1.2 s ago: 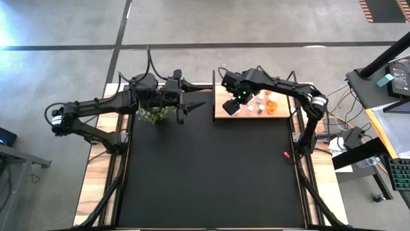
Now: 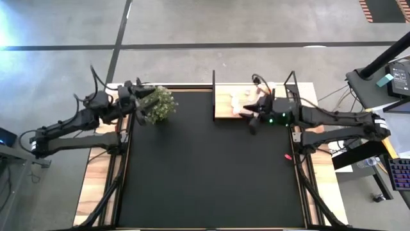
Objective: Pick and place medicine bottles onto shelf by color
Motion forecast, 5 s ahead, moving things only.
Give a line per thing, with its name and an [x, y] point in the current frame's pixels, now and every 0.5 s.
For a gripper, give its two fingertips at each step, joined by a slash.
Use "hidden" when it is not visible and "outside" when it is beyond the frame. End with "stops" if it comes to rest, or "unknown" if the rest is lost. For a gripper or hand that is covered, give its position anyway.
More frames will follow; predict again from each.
left gripper: [156, 89]/[159, 99] [160, 100]/[161, 109] [165, 111]/[163, 119] [167, 112]/[167, 120] [170, 115]/[170, 123] [168, 114]/[168, 123] [166, 114]/[166, 122] [159, 110]/[158, 120] [146, 107]/[145, 117] stops
right gripper: [238, 114]/[243, 107] [236, 125]/[240, 118] [234, 137]/[237, 129] [241, 135]/[242, 129] [243, 135]/[245, 129] [244, 134]/[246, 128] [245, 133]/[247, 127] [252, 129]/[254, 124] [270, 116]/[271, 112] [279, 113]/[280, 108] [279, 113]/[280, 108]

